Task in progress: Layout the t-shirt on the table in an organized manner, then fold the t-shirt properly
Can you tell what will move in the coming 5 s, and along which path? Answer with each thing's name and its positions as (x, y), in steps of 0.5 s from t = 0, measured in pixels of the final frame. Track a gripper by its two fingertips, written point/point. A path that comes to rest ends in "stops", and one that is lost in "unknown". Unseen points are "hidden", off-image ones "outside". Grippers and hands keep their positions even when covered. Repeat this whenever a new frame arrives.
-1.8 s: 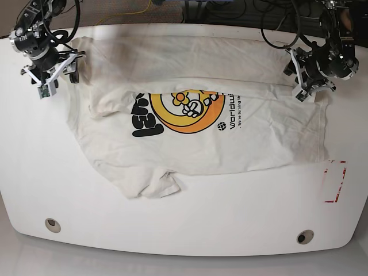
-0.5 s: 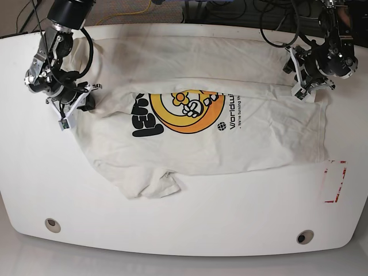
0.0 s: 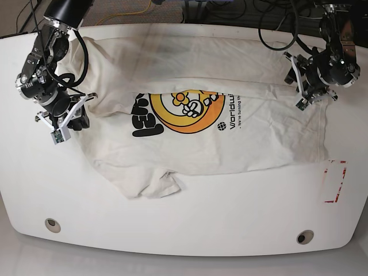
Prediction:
white printed t-shirt: (193, 109) (193, 109) (193, 109) (193, 109) (193, 109) (190, 107) (187, 104) (184, 102) (180, 99) stops
robot's left gripper: (295, 92)/(285, 85) (309, 115)/(299, 109) (312, 92)/(302, 87) (312, 83)/(301, 78) (316, 83)/(305, 77) (316, 83)/(305, 77) (316, 82)/(306, 77) (316, 82)/(305, 77) (318, 90)/(307, 85) (328, 125)/(316, 122) (337, 150)/(325, 149)
robot's right gripper: (86, 127)/(81, 129) (90, 123)/(69, 129) (96, 95)/(86, 99) (100, 73)/(73, 82) (87, 67)/(61, 70) (79, 65)/(70, 66) (75, 54)/(73, 54) (68, 47)/(65, 47) (73, 57)/(50, 60) (68, 86)/(44, 89) (66, 122)/(43, 124)

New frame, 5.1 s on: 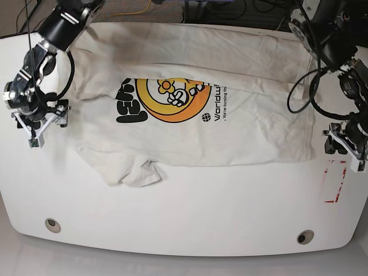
robot's left gripper: (338, 155)/(328, 154) (328, 165)/(318, 165) (325, 159)/(315, 159) (324, 153)/(314, 153) (323, 151)/(314, 151) (323, 151)/(314, 152) (324, 156)/(311, 161) (310, 163)/(297, 168) (299, 159)/(298, 159) (301, 168)/(300, 169) (301, 176)/(301, 176)
robot's right gripper: (64, 127)/(41, 128) (72, 149)/(51, 148) (78, 153)/(59, 150) (96, 158)/(77, 154) (101, 160)/(83, 157) (92, 157)/(91, 157) (92, 157)/(92, 157) (94, 155)/(93, 155) (93, 155)/(92, 155) (93, 157)/(92, 157) (79, 161)/(78, 161)

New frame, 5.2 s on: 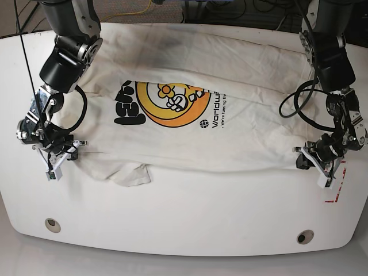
white printed t-shirt: (182, 102) (181, 96) (181, 88) (180, 80) (178, 74) stops
robot's left gripper: (300, 170)/(300, 170) (306, 160)/(305, 160) (314, 151)/(313, 150) (313, 129)/(313, 128) (314, 114)/(311, 113) (321, 121)/(307, 116) (328, 131)/(314, 125) (330, 131)/(316, 126) (330, 130)/(316, 125) (330, 129)/(316, 124) (328, 123)/(315, 118)
robot's right gripper: (74, 159)/(73, 159) (58, 148)/(57, 148) (48, 134)/(48, 134) (56, 106)/(55, 106) (67, 90)/(45, 93) (71, 106)/(46, 108) (101, 118)/(77, 120) (110, 118)/(88, 118) (109, 119)/(108, 119) (109, 127)/(109, 127) (121, 105)/(121, 106)

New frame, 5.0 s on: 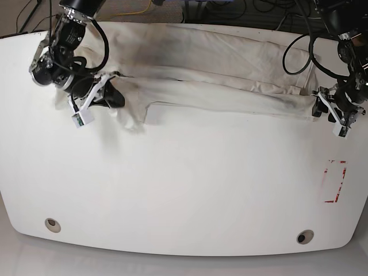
robot's right gripper: (121, 105)/(121, 106) (127, 82)/(126, 82) (136, 56)/(127, 65) (124, 68)/(113, 77) (137, 73)/(123, 82) (140, 71)/(127, 78) (134, 77)/(133, 77) (150, 66)/(150, 66) (153, 43)/(152, 44) (152, 28)/(142, 44) (144, 40)/(133, 55)

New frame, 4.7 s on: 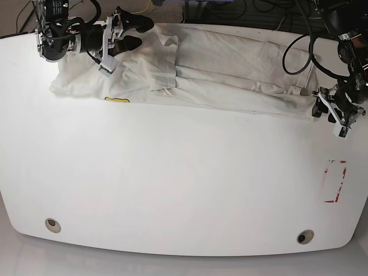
white printed t-shirt: (182, 67) (182, 67) (182, 67) (182, 67) (182, 67) (182, 67) (183, 68) (182, 89) (180, 99) (178, 102) (178, 102)
robot's left gripper: (328, 123)/(315, 119) (329, 129)/(314, 122) (330, 128)/(315, 122) (330, 128)/(315, 122) (326, 125)/(311, 118) (313, 99)/(303, 96) (302, 80)/(294, 78) (302, 97)/(294, 95) (301, 108)/(294, 106) (329, 138)/(311, 134) (327, 143)/(311, 142)
robot's right gripper: (149, 30)/(139, 45) (152, 38)/(142, 50) (170, 23)/(161, 31) (180, 22)/(172, 32) (144, 55)/(133, 66) (106, 66)/(103, 67) (108, 65)/(106, 66) (105, 91)/(103, 91) (101, 102)/(99, 102) stops

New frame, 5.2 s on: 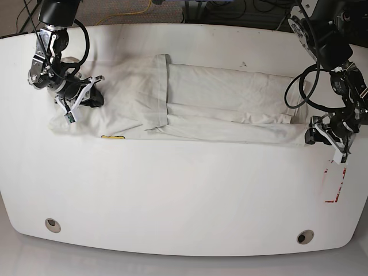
white printed t-shirt: (178, 102) (178, 102) (178, 102) (179, 101) (180, 99) (180, 97) (180, 94) stops
robot's left gripper: (324, 145)/(309, 144) (309, 142)/(295, 141) (302, 142)/(301, 142) (311, 144)/(310, 144) (314, 139)/(313, 139) (315, 130)/(314, 130) (312, 111)/(311, 110) (314, 102)/(303, 98) (321, 112)/(307, 107) (325, 136)/(311, 131) (309, 128)/(296, 122)

